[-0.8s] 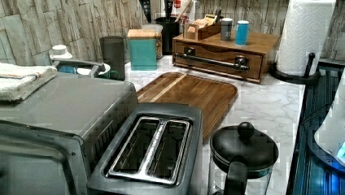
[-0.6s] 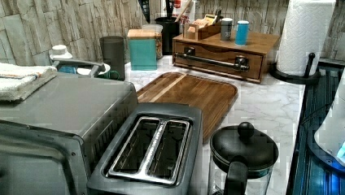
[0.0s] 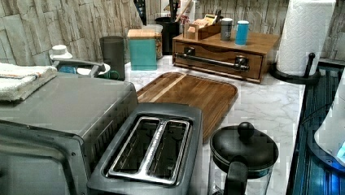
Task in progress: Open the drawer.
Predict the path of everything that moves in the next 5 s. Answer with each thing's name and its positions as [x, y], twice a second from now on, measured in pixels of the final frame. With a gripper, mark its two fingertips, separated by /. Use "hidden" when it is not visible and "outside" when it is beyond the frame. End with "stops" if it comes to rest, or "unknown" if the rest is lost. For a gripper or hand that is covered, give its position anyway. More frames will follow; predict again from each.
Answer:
wooden drawer with metal handle: [223, 54] [223, 54] [223, 54] [223, 54] [223, 54] [223, 54] [223, 54] [223, 54] [222, 54] [220, 56] [216, 60]
black robot gripper: [145, 25]/[174, 19] [155, 34]/[178, 27] [168, 39]/[186, 31] [178, 38]/[194, 30] [184, 48]/[197, 39] [188, 59]/[200, 49] [195, 72]/[207, 61] [193, 76]/[205, 64] [191, 78]/[203, 66] [188, 81]/[200, 68] [181, 87]/[194, 74]

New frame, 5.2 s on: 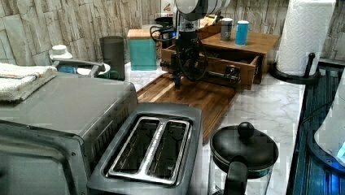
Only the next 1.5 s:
wooden drawer with metal handle: [214, 61] [210, 66] [208, 67] [206, 68]
black robot gripper: [178, 90]/[192, 77] [170, 96]/[185, 82] [167, 97]/[182, 84] [165, 99]/[181, 86]

